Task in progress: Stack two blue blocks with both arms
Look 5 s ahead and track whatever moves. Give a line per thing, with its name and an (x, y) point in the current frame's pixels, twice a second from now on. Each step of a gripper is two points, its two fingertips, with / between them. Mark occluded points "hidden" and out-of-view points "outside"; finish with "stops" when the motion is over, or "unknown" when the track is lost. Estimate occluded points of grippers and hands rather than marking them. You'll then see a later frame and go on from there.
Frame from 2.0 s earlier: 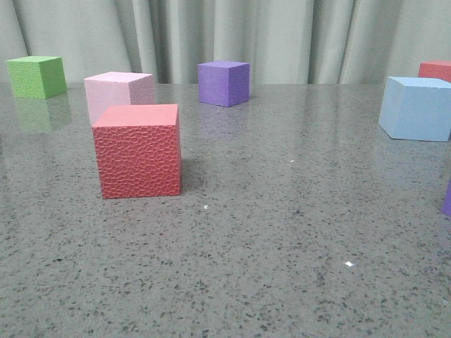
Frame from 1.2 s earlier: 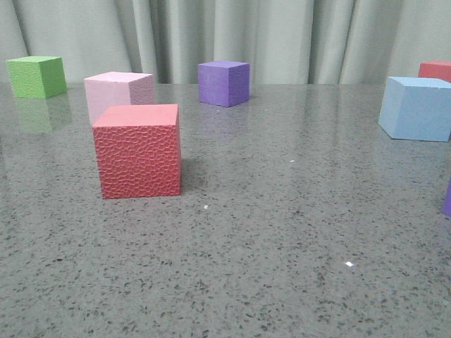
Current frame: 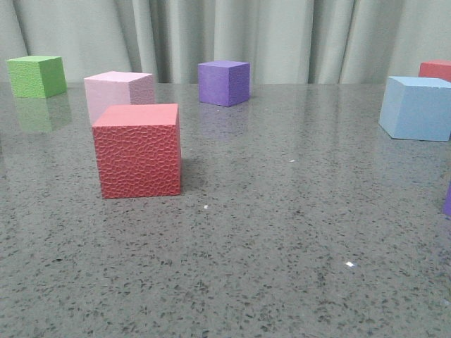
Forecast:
light blue foam block: (416, 108) (416, 108) (416, 108) (416, 108) (416, 108) (416, 108) (417, 108) (421, 108) (419, 104) (375, 82) (302, 73)
robot's right gripper: outside outside outside outside (437, 15)/outside (399, 63)/outside (390, 95)/(448, 107) (396, 99)/(441, 108) (396, 99)/(441, 108) (359, 59)/(400, 69) (254, 64)/(293, 78)

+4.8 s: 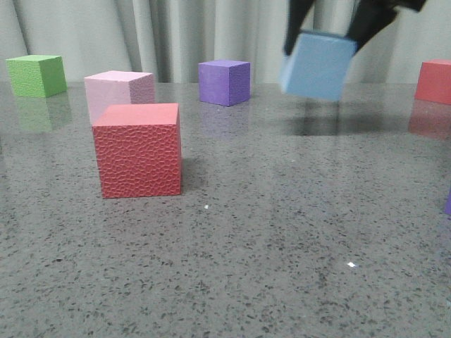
light blue foam block: (317, 66) (280, 84) (257, 94) (255, 101) (254, 108) stops
robot's right gripper: (297, 52)/(337, 63) (237, 83)/(276, 98) (235, 80)/(273, 95) (233, 80)/(275, 97) (232, 74)/(279, 92) outside outside outside stops

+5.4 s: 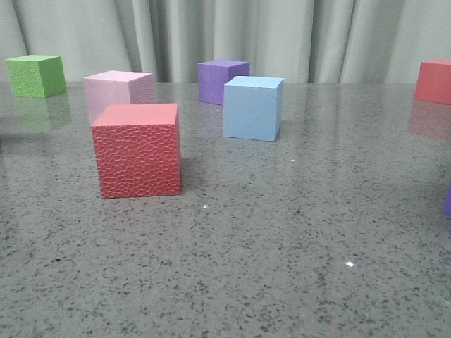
textured light blue foam block: hidden hidden (95, 17) (196, 28) (233, 31) (249, 44) (255, 52) (258, 56) stops
robot's left gripper: outside outside outside outside (214, 2)/outside (233, 15)/outside (231, 15)/outside outside outside outside outside

